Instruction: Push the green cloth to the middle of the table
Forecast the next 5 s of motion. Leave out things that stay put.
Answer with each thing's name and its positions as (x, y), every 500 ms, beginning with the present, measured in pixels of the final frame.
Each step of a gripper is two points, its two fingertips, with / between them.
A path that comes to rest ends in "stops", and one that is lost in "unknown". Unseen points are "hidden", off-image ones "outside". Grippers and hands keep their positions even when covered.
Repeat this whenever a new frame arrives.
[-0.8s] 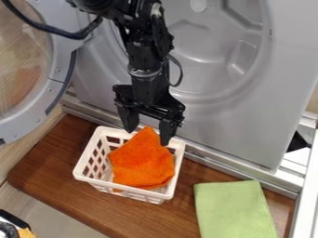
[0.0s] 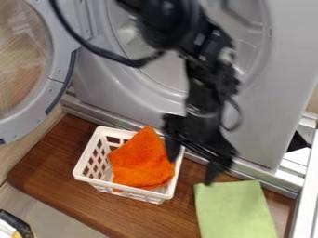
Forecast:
green cloth: (234, 214) (234, 214) (234, 214) (234, 214) (234, 214) (223, 210) (208, 198) (192, 191) (175, 183) (168, 180) (168, 181)
white plastic basket: (129, 164) (129, 164) (129, 164) (129, 164) (129, 164) (129, 164) (129, 164) (115, 162) (101, 160) (94, 159) (92, 159)
orange cloth: (143, 160) (143, 160) (143, 160) (143, 160) (143, 160) (143, 160) (143, 160) (128, 157) (113, 154) (106, 153) (104, 153)
black robot gripper: (172, 161)/(208, 185) (190, 175)/(223, 200) (207, 190)/(238, 215) (225, 204)/(254, 230) (229, 207)/(257, 233) (217, 201)/(245, 224) (200, 189)/(227, 210) (182, 182)/(209, 200) (165, 175)/(192, 191) (156, 169)/(183, 185) (161, 154)/(189, 172)

